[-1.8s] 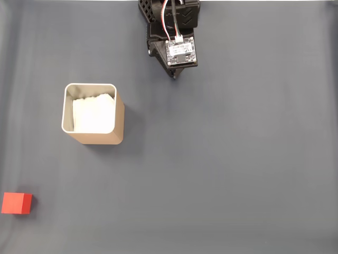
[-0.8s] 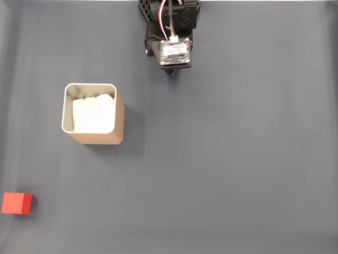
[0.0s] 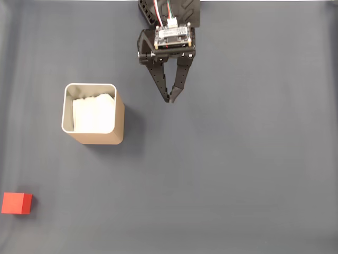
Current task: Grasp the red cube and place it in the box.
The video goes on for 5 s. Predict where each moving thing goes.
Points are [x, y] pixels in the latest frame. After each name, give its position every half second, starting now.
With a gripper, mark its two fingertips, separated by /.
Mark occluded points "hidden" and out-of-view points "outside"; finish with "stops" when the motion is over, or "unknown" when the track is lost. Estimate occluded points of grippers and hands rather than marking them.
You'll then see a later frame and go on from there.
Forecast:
black robot gripper: [167, 102]/[172, 103] [149, 115]/[154, 116] [84, 123]/[89, 126] [35, 130]/[46, 141] [10, 138]/[33, 162] [9, 152]/[42, 181] [13, 169]/[47, 198] [9, 182]/[44, 210] [6, 190]/[42, 219] [5, 193]/[38, 219] [3, 194]/[33, 218]

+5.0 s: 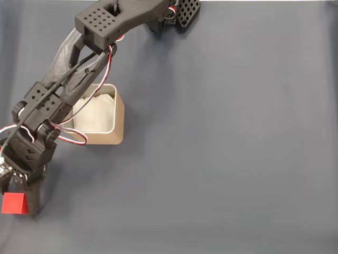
red cube: [16, 203] [11, 201] [6, 199] [3, 195] [6, 189] [15, 174] [11, 148] [21, 128] [48, 113] [62, 105] [70, 102]
black robot gripper: [3, 194]/[33, 218] [2, 191]/[25, 215] [1, 189]/[18, 212] [0, 185]/[13, 209] [2, 179]/[17, 202] [11, 163]/[28, 185] [6, 137]/[25, 162] [15, 116]/[37, 144] [42, 103]/[63, 128] [55, 96]/[77, 120] [64, 92]/[84, 116]

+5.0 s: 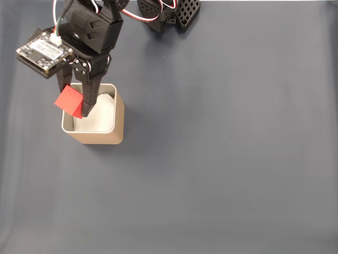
red cube: [70, 102] [79, 99] [78, 100] [77, 102] [84, 106] [97, 114] [95, 120] stops
black robot gripper: [64, 92]/[84, 116] [72, 89]/[92, 113] [71, 91]/[92, 115] [71, 92]/[91, 116] [70, 96]/[95, 120] [70, 102]/[107, 124] [68, 103]/[111, 125] [68, 107]/[90, 122] [107, 114]/[111, 117] [146, 113]/[150, 115] [159, 106]/[164, 107]

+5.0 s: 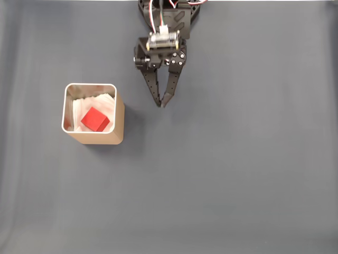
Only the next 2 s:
black robot gripper: [159, 106]/[164, 107] [159, 93]/[163, 93] [161, 78]/[164, 79] stops

